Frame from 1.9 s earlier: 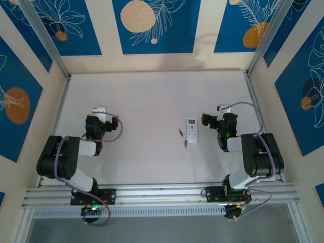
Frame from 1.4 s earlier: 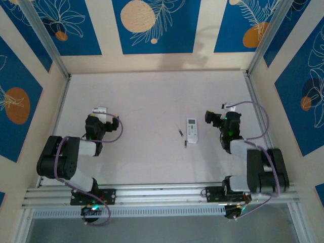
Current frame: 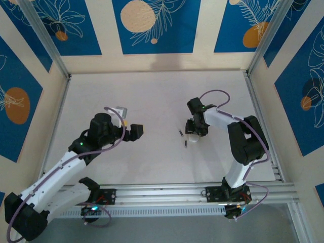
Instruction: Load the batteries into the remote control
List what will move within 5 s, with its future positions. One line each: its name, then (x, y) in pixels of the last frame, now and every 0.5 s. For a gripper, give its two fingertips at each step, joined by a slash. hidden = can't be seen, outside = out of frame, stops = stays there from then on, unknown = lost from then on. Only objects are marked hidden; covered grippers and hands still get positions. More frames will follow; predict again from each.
white remote control: (193, 130) (180, 116) (156, 119) (150, 119) (145, 120) (147, 115) (149, 101) (136, 95) (132, 94) (129, 93) (128, 93)
robot's left gripper: (127, 123)/(143, 126) (133, 112)/(146, 109) (147, 108)/(153, 105) (148, 113)/(149, 111) (144, 116)/(146, 114) (132, 114)/(141, 103) (122, 92)/(127, 87) (135, 92)/(136, 90) (129, 88)/(130, 87) (127, 87)/(127, 87) (127, 88)/(127, 88)
robot's right gripper: (190, 132)/(198, 133) (174, 116)/(181, 117) (154, 124)/(160, 123) (148, 124)/(160, 121) (146, 129)/(153, 121) (145, 127)/(148, 124) (148, 101)/(150, 102) (134, 99)/(135, 101) (132, 103)/(134, 106) (139, 101)/(141, 104) (136, 99)/(138, 101)

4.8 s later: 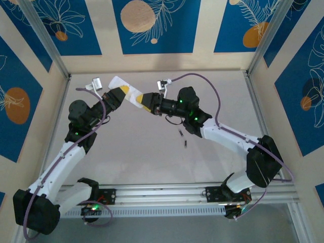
white remote control: (128, 92) (129, 94) (126, 89) (127, 90) (127, 90) (128, 92) (125, 91) (131, 96) (148, 106) (154, 110) (153, 113)
white battery cover: (138, 100) (140, 101) (137, 95) (137, 96) (138, 97) (145, 103) (153, 129) (154, 144) (153, 145) stops
robot's left gripper: (127, 88)/(127, 87) (128, 89)/(128, 88) (125, 85)/(125, 84) (127, 86)/(127, 85) (127, 86)/(127, 85) (127, 89)/(127, 87) (119, 83)/(118, 82) (123, 98)/(124, 97) (151, 112)/(152, 111) (155, 108)/(156, 107) (123, 103)/(134, 100)
robot's right gripper: (137, 99)/(139, 102) (139, 101)/(140, 102) (153, 111)/(155, 113) (142, 96)/(145, 99) (136, 96)/(139, 98) (139, 99)/(140, 100) (152, 113)/(153, 114) (177, 106)/(179, 106) (154, 124)/(168, 116) (153, 120)/(160, 115) (155, 119)/(159, 112)

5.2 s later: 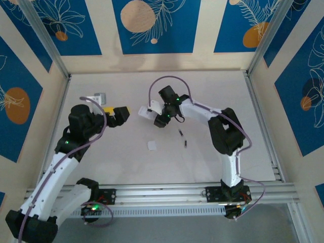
white remote control: (152, 115) (152, 125) stops
small black battery: (181, 133) (181, 133) (181, 133) (181, 133) (180, 133) (180, 131) (182, 123) (185, 124) (188, 125) (180, 122) (171, 120)
robot's left gripper: (114, 108)/(128, 107) (114, 118)/(129, 124) (133, 108)/(141, 124) (144, 117)/(147, 135) (144, 117)/(147, 136) (145, 115)/(149, 134) (151, 116)/(150, 131) (152, 119)/(150, 131) (152, 121)/(151, 128) (149, 122)/(152, 134) (145, 122)/(150, 135)
robot's right gripper: (156, 123)/(160, 115) (157, 131)/(159, 121) (174, 106)/(185, 101) (178, 133)/(186, 132) (177, 130)/(182, 129) (178, 127)/(178, 127) (183, 120)/(184, 120) (188, 120)/(188, 120) (189, 120)/(189, 120) (185, 121)/(185, 121) (171, 113)/(171, 113)

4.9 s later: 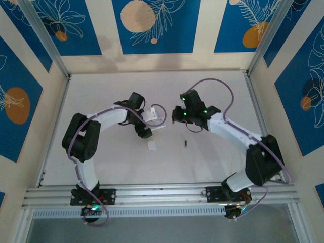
small black battery: (173, 120) (162, 119) (159, 120) (162, 121) (163, 117) (160, 117) (160, 120) (161, 122) (161, 124) stops
robot's left gripper: (146, 121)/(151, 134) (143, 124)/(147, 135) (142, 124)/(145, 133) (135, 114)/(144, 127) (131, 124)/(140, 119) (137, 129)/(143, 125) (140, 128)/(143, 126) stops
robot's right gripper: (174, 115)/(174, 115) (160, 114)/(160, 114) (159, 117)/(159, 117) (160, 117)/(161, 117) (163, 111)/(163, 111) (160, 114)/(161, 114) (160, 115)/(160, 115) (160, 117)/(160, 117) (160, 119)/(161, 119) (161, 121)/(161, 121) (160, 121)/(162, 121)

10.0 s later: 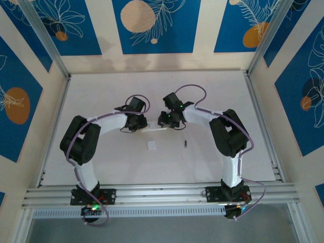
small black battery: (186, 144) (186, 144) (186, 144) (186, 144) (186, 144) (186, 144) (186, 144) (186, 144) (186, 144) (181, 139) (171, 126)
robot's left gripper: (141, 127)/(145, 126) (142, 127)/(145, 126) (142, 127)/(145, 126) (142, 127)/(145, 126) (142, 127)/(145, 126) (142, 127)/(145, 126) (142, 127)/(145, 126) (142, 128)/(150, 127) (136, 112)/(147, 112) (134, 119)/(144, 120) (145, 119)/(152, 117)
robot's right gripper: (160, 124)/(165, 125) (160, 117)/(164, 118) (162, 118)/(164, 119) (162, 119)/(164, 120) (161, 120)/(163, 120) (163, 124)/(165, 124) (164, 124)/(165, 124) (183, 127)/(189, 129) (186, 139)/(191, 140) (186, 143)/(188, 143) (170, 125)/(171, 125)

